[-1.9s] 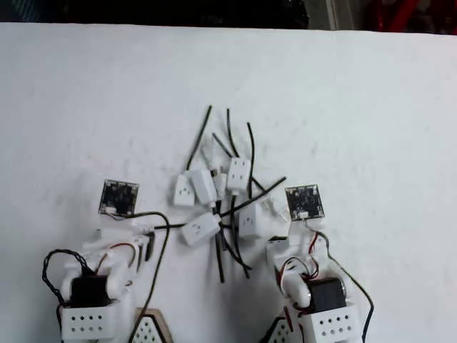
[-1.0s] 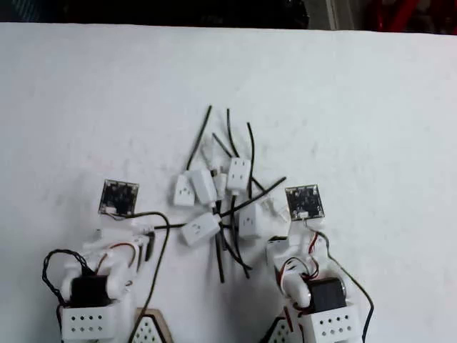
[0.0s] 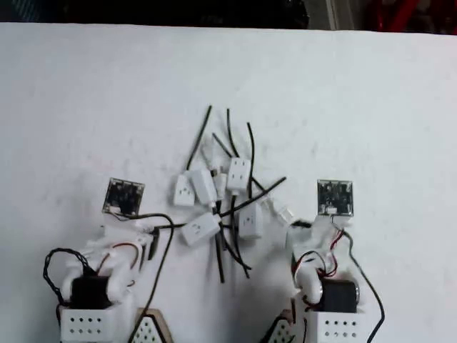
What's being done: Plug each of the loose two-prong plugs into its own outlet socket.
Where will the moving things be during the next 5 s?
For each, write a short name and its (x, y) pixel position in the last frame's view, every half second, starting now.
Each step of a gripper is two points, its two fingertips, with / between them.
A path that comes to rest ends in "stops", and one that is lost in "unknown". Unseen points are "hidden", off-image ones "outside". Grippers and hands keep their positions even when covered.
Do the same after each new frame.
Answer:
white plug with black cord: (267, 198) (267, 198) (267, 198) (268, 197) (269, 196) (282, 183) (285, 204) (287, 217) stops
white plug with black cord: (244, 180) (244, 180) (244, 180) (245, 180) (246, 180) (255, 180) (257, 180) stops
right gripper: (296, 223)/(307, 224) (286, 217)/(298, 214) (276, 212)/(290, 204) (272, 209)/(285, 201) (270, 207)/(281, 200) (286, 193)/(296, 187) (303, 195)/(315, 189) (309, 203)/(323, 197) (299, 218)/(315, 211) (289, 233)/(306, 225) (290, 236)/(305, 228)

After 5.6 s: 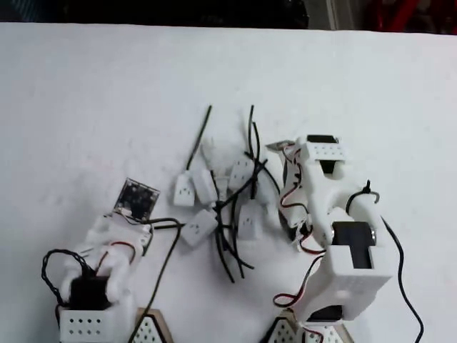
white plug with black cord: (287, 215) (313, 206) (303, 230) (300, 235) (299, 235) (298, 232) (326, 184) (298, 182) (281, 178) (280, 172) (278, 160)
left gripper: (149, 232)/(142, 227) (149, 232)/(142, 227) (149, 232)/(142, 227) (149, 232)/(142, 227) (149, 232)/(142, 227) (149, 232)/(142, 227) (149, 232)/(142, 227) (149, 232)/(142, 227) (149, 232)/(142, 227) (147, 222)/(138, 218) (144, 200)/(127, 196)
right gripper: (292, 239)/(305, 232) (318, 223)/(329, 219) (329, 218)/(341, 215) (310, 242)/(325, 238) (302, 259)/(318, 251) (301, 259)/(316, 249) (328, 209)/(341, 207) (300, 204)/(312, 199) (289, 205)/(300, 196) (287, 200)/(298, 192) (282, 186)/(293, 181)

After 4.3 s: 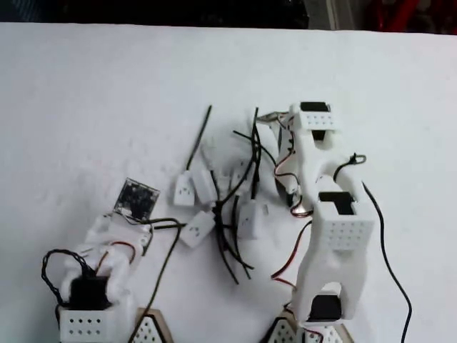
white plug with black cord: (281, 177) (279, 165) (256, 159) (213, 179) (194, 212) (206, 230) (238, 195) (257, 190) (269, 186) stops
white socket with black cord: (187, 179) (187, 179) (187, 179) (187, 179) (187, 179) (187, 179) (187, 179) (187, 179) (186, 178) (180, 174) (166, 167)
white socket with black cord: (208, 197) (208, 197) (208, 197) (208, 197) (208, 197) (208, 197) (208, 197) (208, 197) (209, 197) (210, 199) (199, 205)
left gripper: (149, 232)/(142, 227) (145, 209)/(131, 205) (141, 183)/(120, 181) (149, 165)/(118, 163) (181, 172)/(141, 164) (204, 205)/(174, 181) (184, 200)/(146, 183) (190, 201)/(166, 186) (196, 201)/(182, 188) (193, 196)/(183, 187) (163, 179)/(154, 173)
right gripper: (289, 206)/(301, 197) (284, 192)/(295, 185) (256, 185)/(269, 180) (209, 200)/(224, 195) (193, 224)/(208, 219) (193, 227)/(208, 221) (227, 191)/(241, 189) (244, 184)/(260, 185) (255, 180)/(271, 183) stops

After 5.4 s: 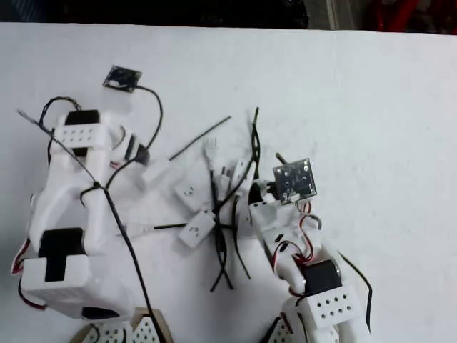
white plug with black cord: (269, 188) (269, 188) (269, 188) (269, 188) (269, 188) (269, 188) (269, 188) (269, 188) (260, 185) (212, 168) (164, 155)
white socket with black cord: (162, 166) (162, 166) (162, 166) (158, 166) (151, 159) (154, 156) (164, 158) (180, 168) stops
left gripper: (145, 164)/(137, 159) (146, 159)/(139, 152) (157, 183)/(149, 175) (134, 167)/(127, 161) (125, 158)/(118, 151) (138, 170)/(129, 159) (154, 182)/(144, 169) (166, 191)/(156, 178) (143, 192)/(134, 183) (121, 211)/(111, 205) (113, 214)/(103, 208)
right gripper: (255, 183)/(271, 185) (255, 183)/(271, 185) (255, 183)/(271, 185) (255, 183)/(271, 185) (255, 183)/(271, 185) (255, 183)/(271, 185) (255, 183)/(271, 185) (255, 183)/(271, 185) (245, 181)/(262, 182) (198, 174)/(214, 169) (162, 175)/(175, 167)

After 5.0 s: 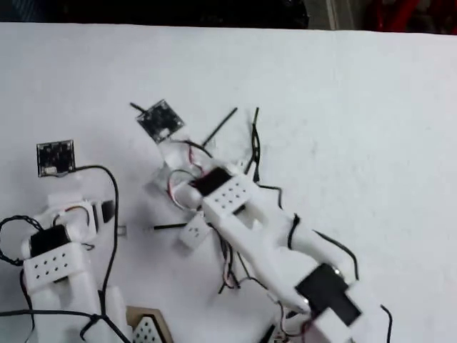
white plug with black cord: (164, 155) (160, 154) (159, 156) (162, 148) (171, 122) (180, 96) (184, 85) stops
white socket with black cord: (179, 167) (179, 167) (181, 168) (186, 157) (198, 129) (211, 102) (216, 91) stops
white plug with black cord: (259, 181) (259, 181) (259, 181) (259, 181) hidden hidden hidden hidden (262, 182) (270, 184) (277, 187)
right gripper: (162, 175)/(175, 167) (157, 177)/(170, 169) (157, 180)/(170, 171) (163, 170)/(177, 162) (177, 142)/(192, 135) (192, 114)/(207, 108) (213, 127)/(228, 122) (238, 169)/(253, 164) (257, 196)/(272, 191) (266, 200)/(279, 195) (275, 204)/(287, 199)

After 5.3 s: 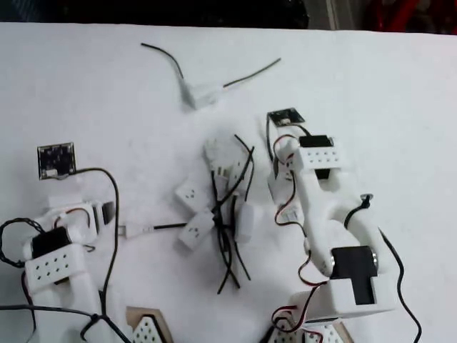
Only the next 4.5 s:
white plug with black cord: (282, 189) (278, 190) (277, 190) (277, 192) (276, 193) (276, 192) (276, 192) (276, 193) (276, 197) (276, 201)
right gripper: (280, 207)/(292, 201) (275, 208)/(288, 201) (275, 210)/(288, 204) (279, 216)/(292, 212) (277, 211)/(292, 206) (276, 211)/(291, 204) (277, 210)/(292, 204) (277, 210)/(292, 204) (278, 215)/(293, 209) (279, 219)/(294, 213)

